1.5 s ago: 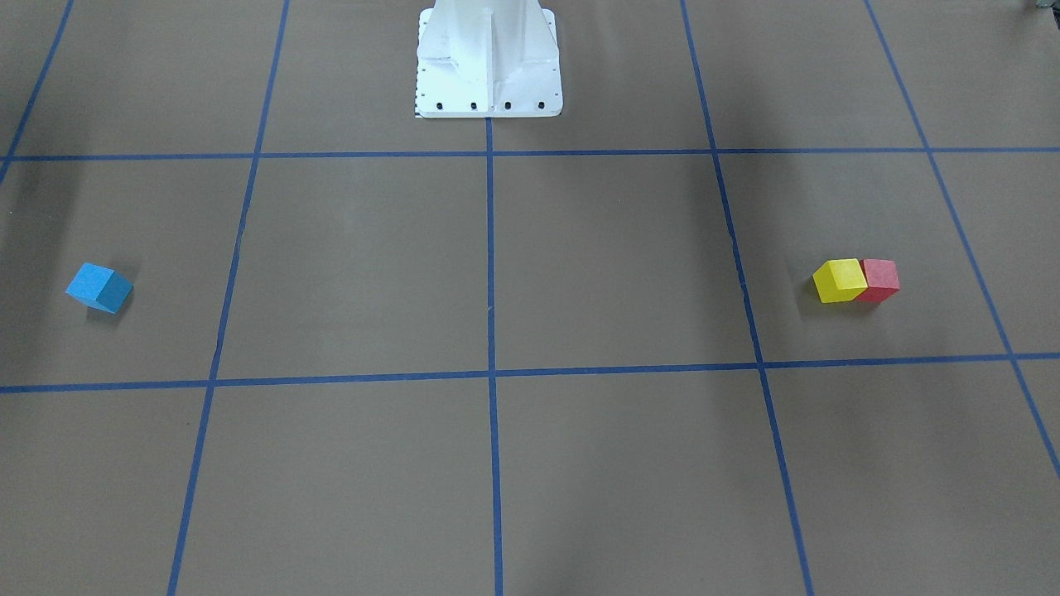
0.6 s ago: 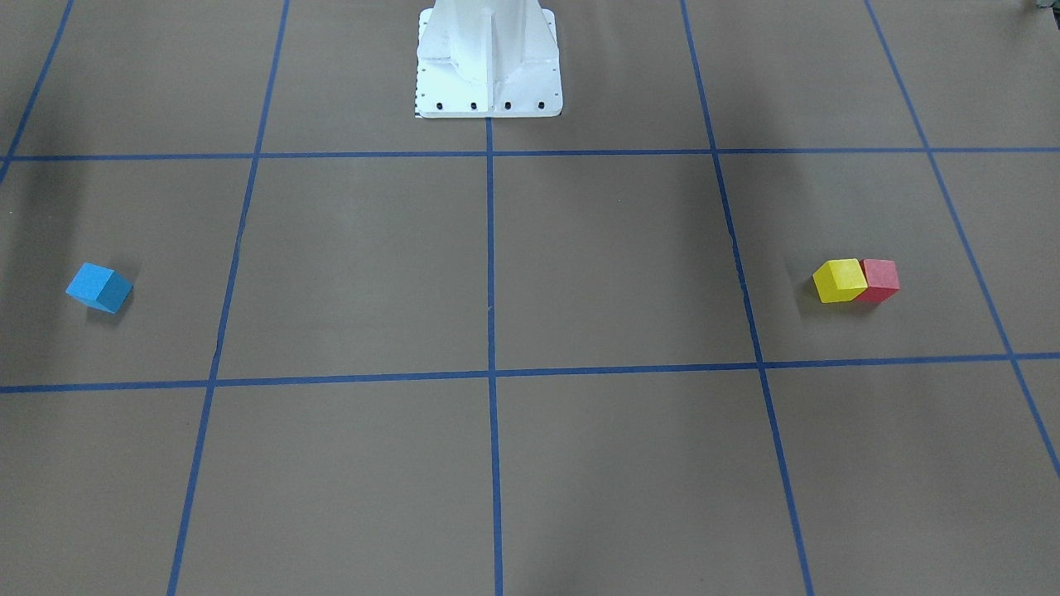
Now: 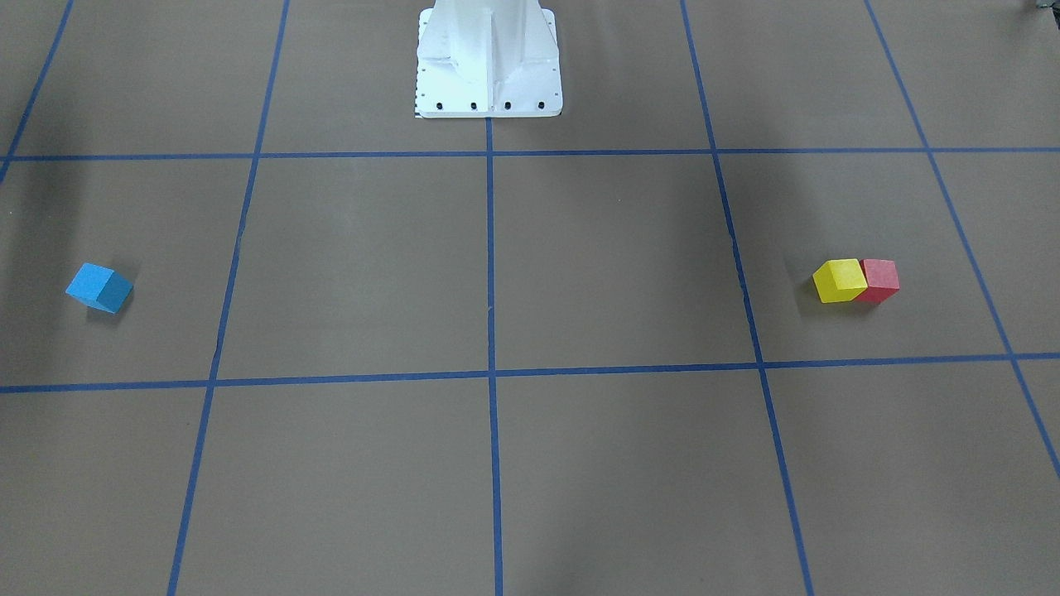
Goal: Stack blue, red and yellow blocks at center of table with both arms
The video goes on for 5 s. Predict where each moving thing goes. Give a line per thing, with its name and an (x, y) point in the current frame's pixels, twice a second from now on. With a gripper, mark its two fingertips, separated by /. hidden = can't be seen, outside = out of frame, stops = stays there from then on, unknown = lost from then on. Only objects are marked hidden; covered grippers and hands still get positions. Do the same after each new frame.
blue block: (99, 288) (99, 288) (99, 288) (99, 288) (98, 288) (95, 287) (117, 290) (232, 307) (347, 323) (434, 328) (472, 320)
robot's right gripper: outside outside outside (56, 267)/outside (107, 277)/(47, 266) (115, 289)/(58, 279) (116, 289)/(84, 285) (190, 303)/(156, 301) (355, 321)/(320, 323) (483, 327)/(450, 329) (505, 318)/(473, 319)

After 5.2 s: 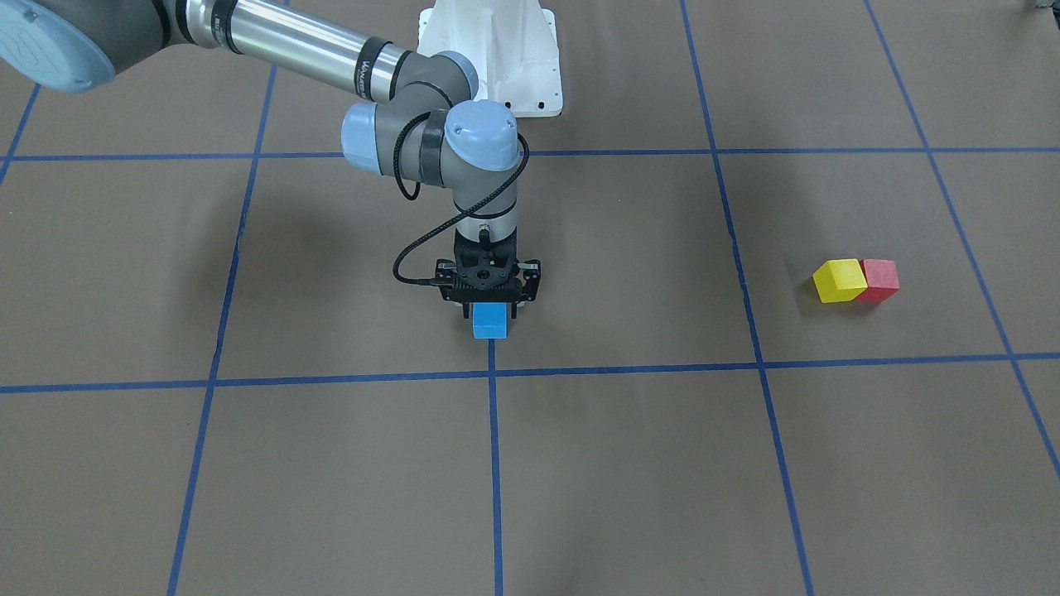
robot's left gripper: outside outside outside (1025, 273)/(954, 248) (930, 289)/(869, 274) (896, 298)/(838, 270) (886, 302)/(847, 259) (863, 297)/(836, 252) (846, 304)/(822, 258) (848, 302)/(824, 257) (848, 298)/(828, 251)
robot's right gripper: (511, 317)/(469, 317) (515, 321)/(454, 321) (395, 380)/(319, 384) (168, 389)/(79, 410) (57, 375)/outside (44, 373)/outside (38, 371)/outside (25, 372)/outside stops

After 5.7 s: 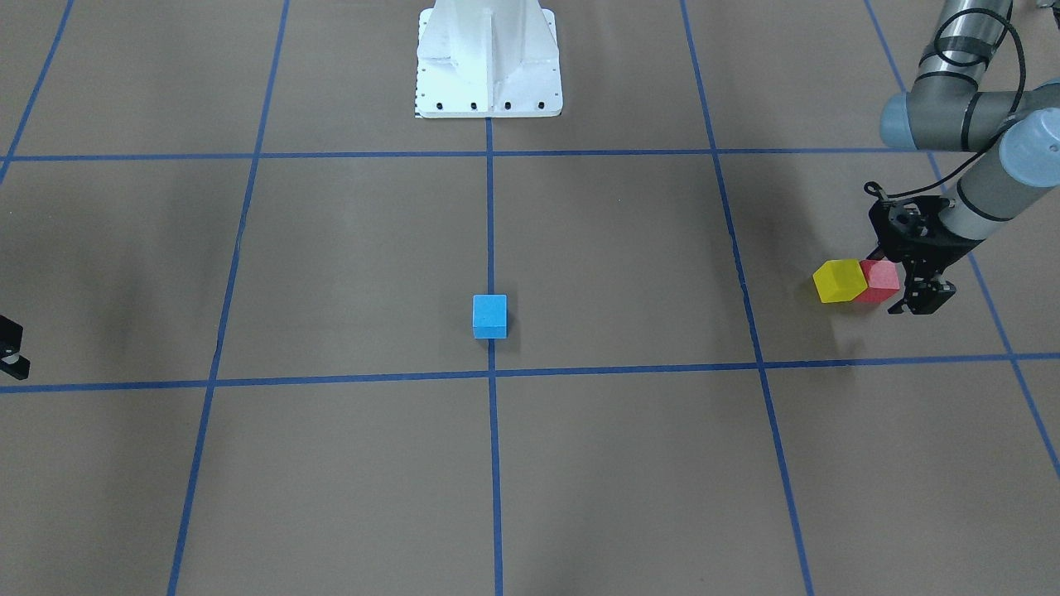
red block: (876, 280) (875, 282) (875, 284) (895, 293) (921, 304) (875, 306) (687, 292) (567, 288) (508, 290) (498, 296) (489, 301)
robot's left gripper: (891, 311)/(871, 264) (897, 309)/(878, 264) (885, 301)/(874, 273) (965, 312)/(944, 282) (1015, 315)/(975, 291) (898, 300)/(857, 290) (695, 275)/(656, 273) (559, 263)/(521, 267) (524, 274)/(486, 280) (516, 283)/(479, 289) (506, 289)/(470, 294)
robot's right gripper: (23, 374)/outside (23, 374)/outside (22, 374)/outside (22, 373)/outside (21, 373)/outside (21, 372)/outside (21, 372)/outside (13, 371)/outside outside outside outside

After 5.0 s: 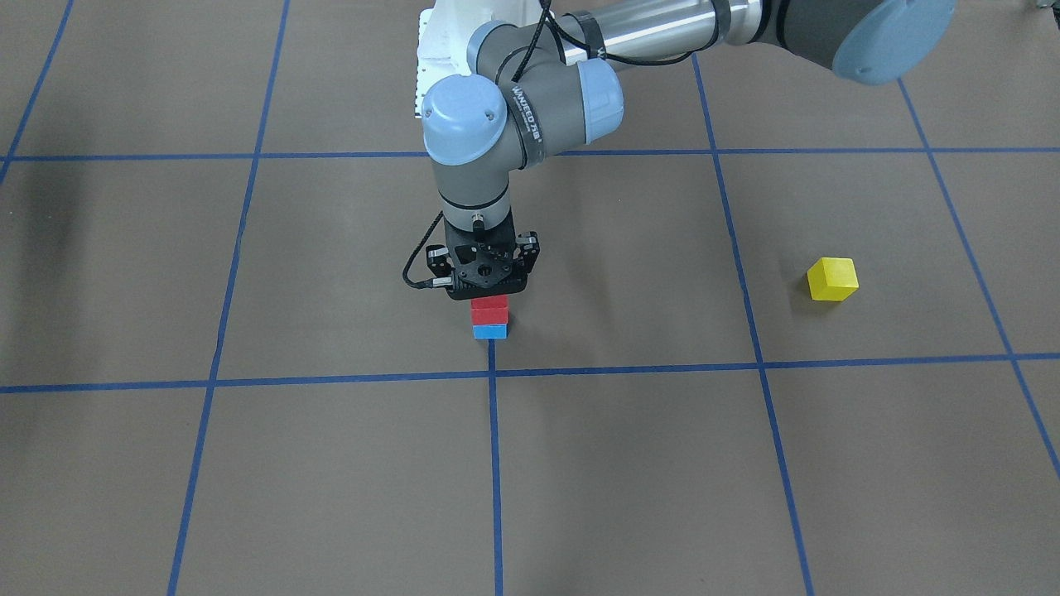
robot's left gripper: (506, 289)/(470, 294) (505, 290)/(469, 294) (507, 291)/(471, 295) (521, 287)/(459, 292) (589, 296)/(525, 291) (737, 273)/(673, 260) (827, 244)/(766, 228) (857, 235)/(799, 228) (848, 265)/(792, 261) (867, 275)/(809, 269) (871, 286)/(814, 281)

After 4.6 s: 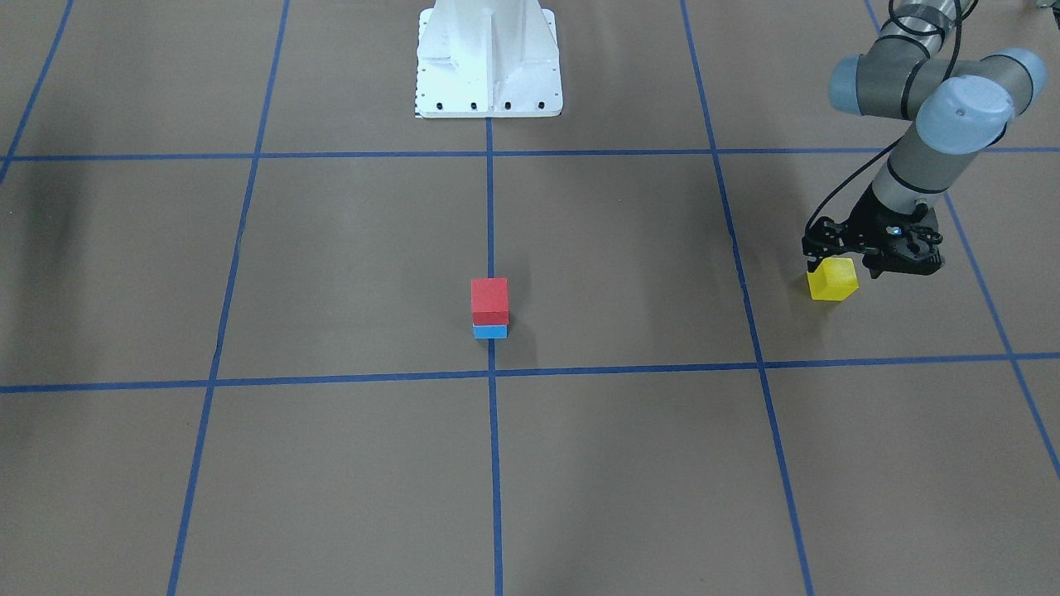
yellow block: (831, 278) (831, 278) (831, 277) (805, 264) (698, 247) hidden hidden hidden hidden hidden hidden
robot's left gripper: (868, 276)/(811, 270) (871, 287)/(814, 282) (857, 290)/(819, 286) (823, 273)/(788, 268) (722, 255)/(683, 254) (580, 263)/(541, 265) (522, 294)/(483, 295) (508, 298)/(470, 299) stops

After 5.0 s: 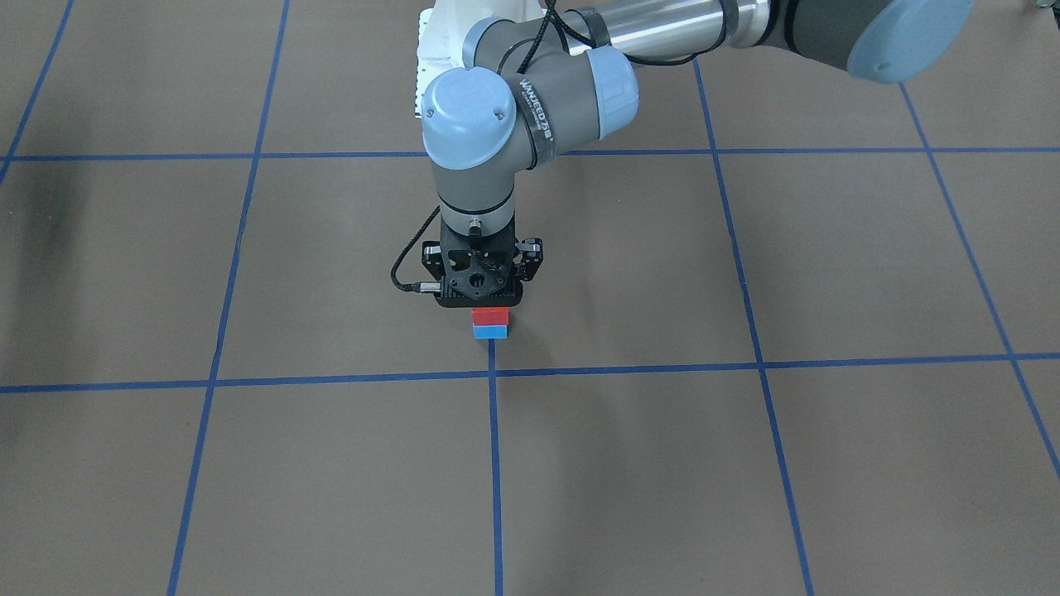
robot's left gripper: (505, 293)/(468, 293) (505, 293)/(468, 293) (506, 293)/(469, 294) (512, 292)/(463, 293) (536, 284)/(468, 281) (741, 278)/(669, 262) (1012, 274)/(934, 255) outside outside stops

